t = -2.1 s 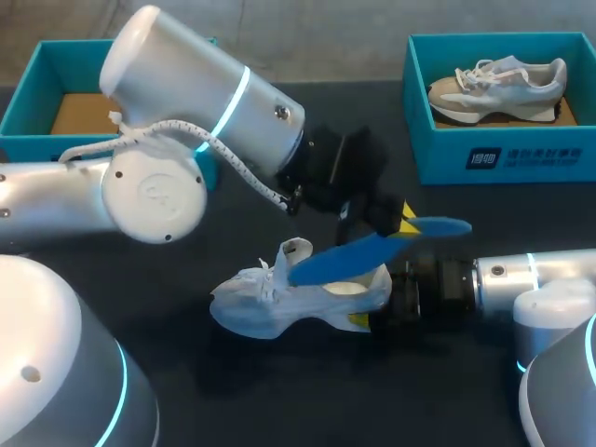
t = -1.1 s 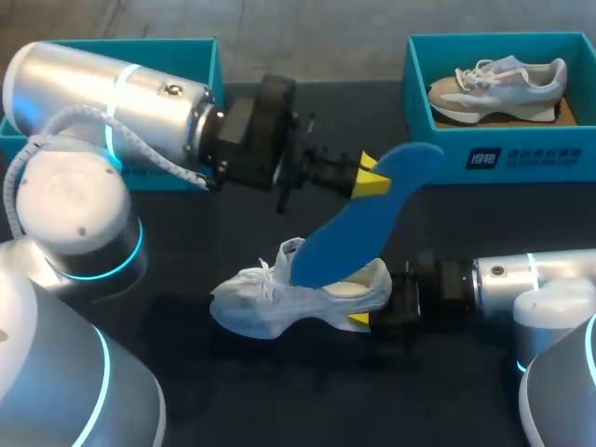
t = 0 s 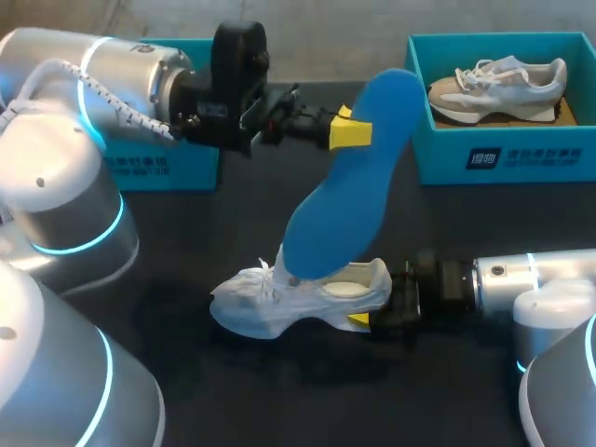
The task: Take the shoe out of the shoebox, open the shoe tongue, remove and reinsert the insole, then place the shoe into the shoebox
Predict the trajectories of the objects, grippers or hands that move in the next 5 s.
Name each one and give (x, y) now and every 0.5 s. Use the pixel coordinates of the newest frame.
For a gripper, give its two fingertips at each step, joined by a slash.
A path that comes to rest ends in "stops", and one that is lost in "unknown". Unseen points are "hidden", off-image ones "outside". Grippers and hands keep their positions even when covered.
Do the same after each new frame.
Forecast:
blue and black insole: (351, 180) (335, 169) (313, 164) (313, 169) (312, 174) (301, 170) stops
robot's left gripper: (372, 129)/(372, 131) (354, 109)/(354, 110) (324, 104)/(323, 105) (337, 116)/(336, 117) (334, 116)/(333, 117) (326, 111)/(325, 112) stops
robot's right gripper: (349, 316)/(351, 281) (349, 316)/(351, 281) (349, 316)/(351, 281) (349, 316)/(351, 281) (349, 316)/(351, 281) (349, 316)/(351, 281) (349, 316)/(351, 281) (362, 324)/(365, 283) (388, 320)/(392, 276) (399, 308)/(400, 262) (391, 303)/(393, 256)

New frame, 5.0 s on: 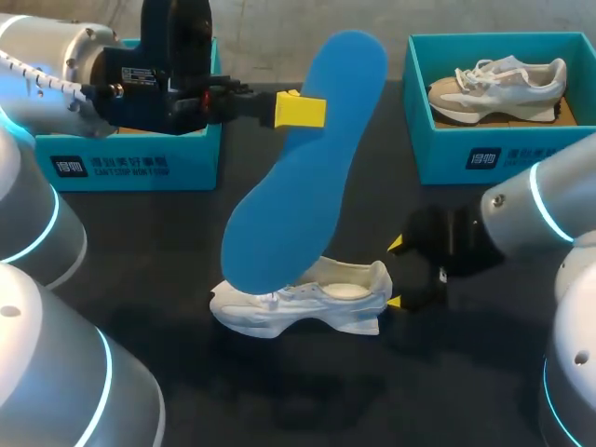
blue and black insole: (302, 168) (302, 168) (302, 168) (302, 168) (299, 163) (283, 141) (260, 130) (235, 124) (229, 127) (224, 130) (221, 131)
robot's left gripper: (327, 111)/(326, 111) (327, 111)/(326, 111) (327, 111)/(326, 111) (327, 111)/(326, 111) (326, 108)/(325, 108) (301, 79)/(300, 80) (277, 68)/(276, 68) (245, 62)/(244, 63) (233, 68)/(232, 68) stops
robot's right gripper: (391, 303)/(393, 256) (386, 309)/(388, 261) (385, 308)/(386, 260) (384, 309)/(385, 261) (381, 308)/(382, 260) (378, 303)/(378, 256) (371, 293)/(371, 246) (359, 282)/(358, 236) (347, 275)/(344, 230) (344, 278)/(341, 235) (340, 281)/(338, 239)

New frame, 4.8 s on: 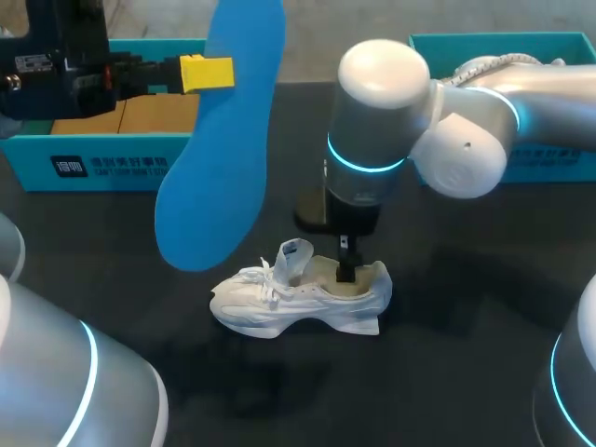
white sneaker: (302, 298) (302, 298) (302, 298) (302, 298) (303, 295) (306, 292) (311, 280) (318, 271) (328, 269) (344, 261) (351, 267)
robot's right gripper: (343, 280)/(340, 238) (339, 285)/(337, 247) (337, 284)/(336, 265) (337, 281)/(337, 267) (340, 280)/(341, 262) (340, 270)/(341, 268) (352, 262)/(352, 260) (359, 260)/(360, 259) (367, 264)/(368, 263) (383, 265)/(384, 264) (378, 277)/(380, 277)

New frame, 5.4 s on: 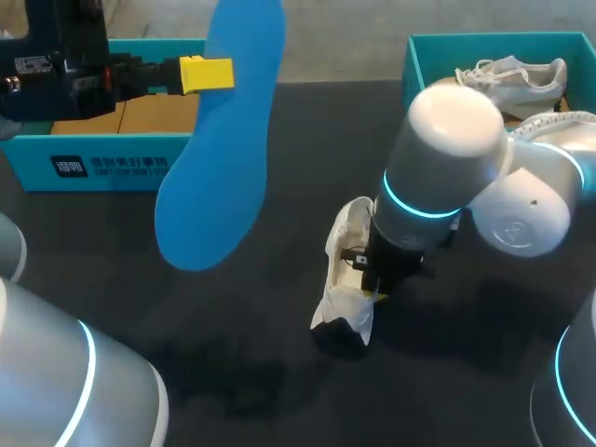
white sneaker: (354, 275) (345, 277) (340, 278) stops
blue and black insole: (221, 131) (221, 131) (221, 131) (221, 131) (221, 131) (221, 131) (221, 131) (218, 122) (214, 108) (213, 96) (215, 83)
robot's left gripper: (233, 71)/(232, 71) (233, 71)/(232, 71) (233, 71)/(232, 71) (233, 71)/(232, 71) (233, 71)/(232, 71) (233, 71)/(232, 71) (233, 71)/(232, 71) (228, 62)/(227, 63) (221, 52)/(220, 53) (218, 40)/(217, 40) (218, 34)/(217, 36)
robot's right gripper: (370, 296)/(372, 297) (360, 300)/(361, 301) (361, 297)/(363, 297) (362, 300)/(364, 300) (361, 304)/(367, 304) (343, 292)/(386, 294) (356, 267)/(405, 273) (383, 251)/(427, 261) (400, 238)/(431, 255) (403, 239)/(430, 258) (409, 215)/(430, 243)

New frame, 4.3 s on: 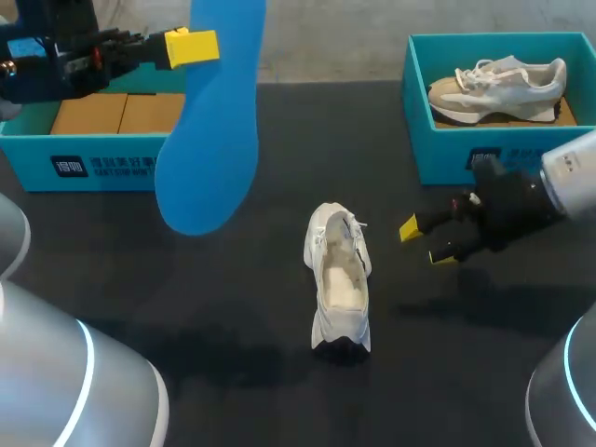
blue and black insole: (212, 101) (214, 88) (220, 74) (230, 61) (239, 57) (249, 59) (261, 85) (265, 91) (280, 110) (299, 141) (293, 160)
robot's left gripper: (218, 41)/(217, 42) (222, 43)/(220, 44) (210, 15)/(208, 17) (223, 10)/(222, 13) (231, 5)/(230, 9) (250, 42)/(249, 45) (255, 79)/(255, 83) (259, 87)/(258, 90) (275, 128)/(274, 129) (301, 165)/(301, 166) (285, 182)/(284, 183)
robot's right gripper: (403, 238)/(430, 257) (405, 221)/(428, 247) (407, 210)/(425, 242) (406, 200)/(418, 237) (409, 194)/(413, 232) stops

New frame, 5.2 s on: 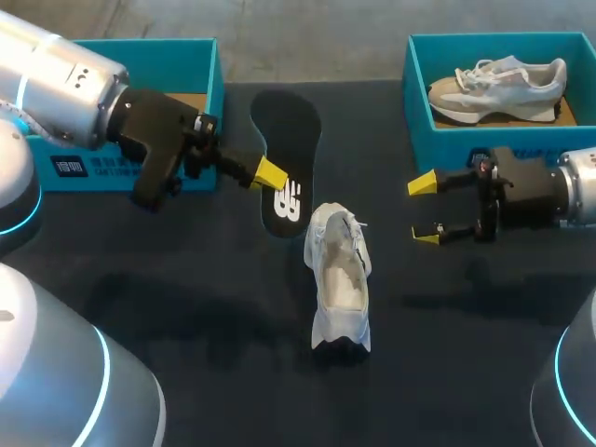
blue and black insole: (286, 160) (291, 177) (291, 182) (292, 187) stops
robot's left gripper: (283, 183)/(283, 184) (286, 202)/(285, 203) (283, 203)/(283, 204) (290, 216)/(290, 217) stops
robot's right gripper: (409, 193)/(413, 231) (408, 193)/(412, 231) (408, 193)/(412, 231) (408, 193)/(412, 231) (408, 193)/(413, 231) (409, 186)/(412, 225) (382, 151)/(387, 191) (357, 134)/(364, 175) (342, 126)/(350, 167) (326, 121)/(337, 163) (318, 129)/(327, 154)

